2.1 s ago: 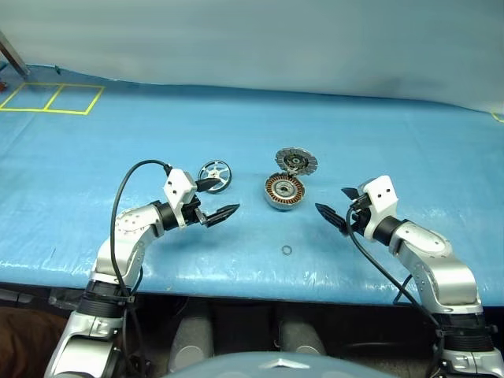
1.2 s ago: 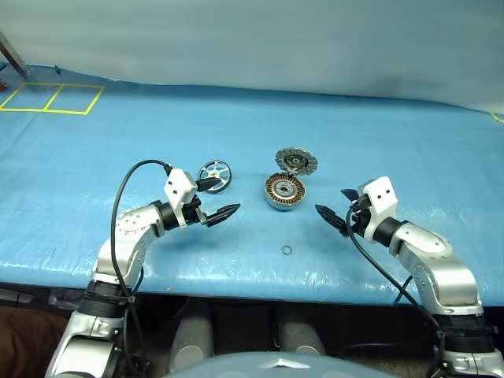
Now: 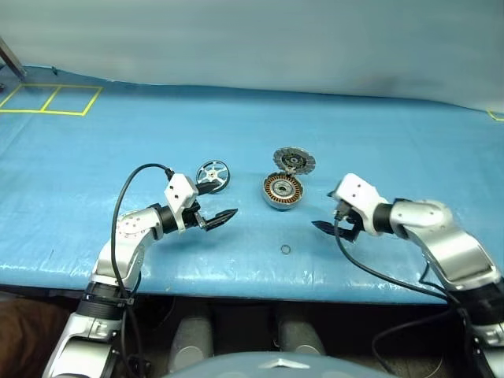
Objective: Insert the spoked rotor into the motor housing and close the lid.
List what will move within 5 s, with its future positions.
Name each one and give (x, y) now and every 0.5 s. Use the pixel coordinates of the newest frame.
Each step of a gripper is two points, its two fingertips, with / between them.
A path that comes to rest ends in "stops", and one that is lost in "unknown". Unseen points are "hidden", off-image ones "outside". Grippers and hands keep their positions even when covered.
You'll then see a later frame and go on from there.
motor housing with copper coils: (284, 191) (284, 191) (284, 191) (284, 191) (272, 196) (250, 203) stops
round motor lid: (296, 161) (296, 161) (296, 161) (298, 161) (287, 168) (263, 174) (255, 173) stops
left gripper: (220, 184)/(238, 209) (217, 190)/(236, 215) (215, 193)/(234, 218) (213, 191)/(233, 217) (203, 193)/(223, 218) (194, 197)/(215, 220) (197, 195)/(218, 219) (210, 193)/(228, 218) (221, 199)/(236, 228) (232, 213)/(241, 247) (236, 216)/(243, 251)
right gripper: (328, 195)/(311, 222) (295, 186)/(287, 217) (287, 182)/(281, 212) (287, 184)/(282, 213) (276, 188)/(271, 214) (255, 197)/(248, 226) (258, 201)/(246, 234) (278, 200)/(261, 230) (296, 220)/(275, 241) (293, 236)/(275, 256) (294, 240)/(284, 251)

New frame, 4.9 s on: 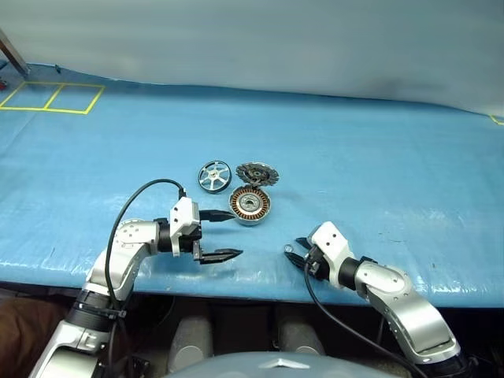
small metal ring: (288, 249) (284, 239) (265, 209) (252, 199) (250, 202) stops
left gripper: (236, 216)/(243, 251) (231, 213)/(241, 246) (218, 199)/(233, 228) (216, 189)/(234, 216) (218, 191)/(234, 218) (218, 191)/(235, 218) (219, 192)/(236, 219) (220, 194)/(237, 222) (220, 195)/(237, 223) (211, 184)/(231, 206) (203, 165)/(226, 183)
right gripper: (295, 239)/(283, 252) (287, 235)/(280, 243) (268, 204)/(262, 214) (255, 194)/(249, 202) (252, 198)/(246, 204) (252, 197)/(245, 205) (252, 193)/(242, 208) (250, 196)/(245, 203) (249, 197)/(247, 200) (246, 193)/(244, 197) (252, 202)/(250, 205)

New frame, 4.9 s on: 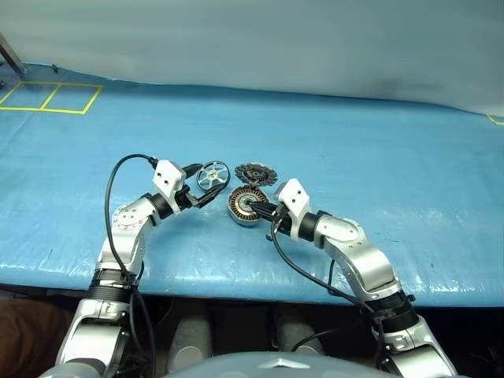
left gripper: (203, 165)/(227, 183) (204, 167)/(224, 183) (204, 170)/(221, 182) (206, 172)/(217, 180) (207, 172)/(215, 180) (198, 179)/(202, 183) (198, 177)/(203, 183) (205, 172)/(223, 183) (202, 174)/(219, 184) (199, 175)/(216, 185) (201, 177)/(214, 186)
right gripper: (251, 202)/(249, 205) (255, 201)/(253, 204) (259, 200)/(257, 203) (262, 199)/(261, 202) (264, 199)/(263, 202) (269, 199)/(268, 202) (275, 200)/(273, 202) stops

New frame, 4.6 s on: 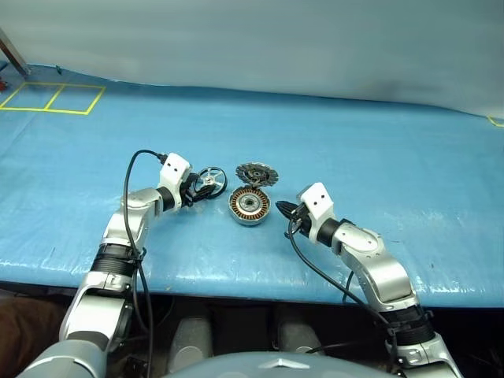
left gripper: (199, 175)/(216, 186) (202, 177)/(213, 186) (204, 179)/(211, 186) (197, 182)/(205, 188) (186, 178)/(200, 187) (184, 158)/(197, 174) (194, 151)/(206, 161) (198, 156)/(204, 167) (207, 164)/(205, 176) (209, 169)/(203, 183) (207, 174)/(202, 188)

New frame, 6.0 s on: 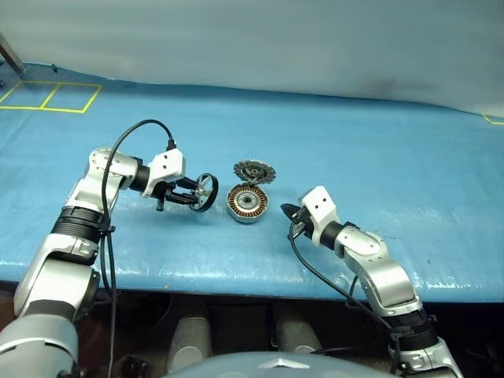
round motor lid: (254, 172) (254, 172) (254, 172) (254, 172) (254, 172) (254, 172) (254, 172) (254, 172) (251, 174) (248, 184) (243, 200)
spoked rotor: (204, 193) (232, 187) (239, 188) (242, 190) (244, 190) (247, 200) (247, 200) (247, 200) (245, 201) (245, 201) hidden
left gripper: (200, 187)/(198, 201) (225, 180)/(225, 196) (233, 182)/(232, 197) (236, 183)/(235, 198) (239, 183)/(236, 198) (242, 177)/(239, 201) (234, 187)/(232, 211) (227, 191)/(233, 214) (219, 191)/(227, 211) (209, 196)/(217, 216) (208, 194)/(216, 213)
right gripper: (282, 205)/(280, 207) (283, 210)/(282, 213) (279, 213)/(277, 215) (277, 215)/(276, 217) (278, 215)/(276, 217) (279, 216)/(277, 218) (280, 210)/(279, 213) (289, 171)/(287, 174) (262, 142)/(261, 145) (246, 167)/(244, 170) (247, 192)/(244, 196)

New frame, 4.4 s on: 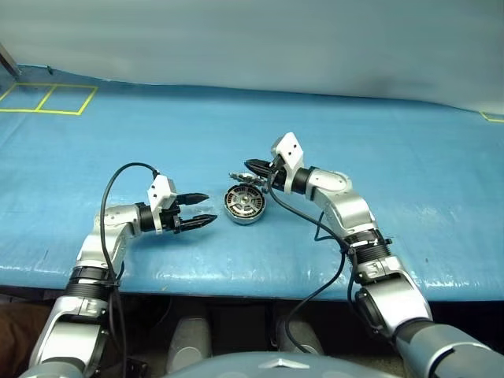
round motor lid: (249, 180) (243, 200) stops
left gripper: (209, 197)/(217, 217) (206, 194)/(215, 212) (214, 196)/(222, 215) (220, 198)/(228, 218) (218, 197)/(226, 217) (212, 197)/(221, 215) (206, 197)/(216, 216) (205, 198)/(214, 216) (207, 194)/(219, 210) (216, 193)/(222, 202) (225, 198)/(226, 200)
right gripper: (246, 161)/(244, 163) (247, 193)/(245, 196) (250, 186)/(242, 195) (253, 180)/(235, 198) (250, 184)/(231, 202) (248, 186)/(232, 203) stops

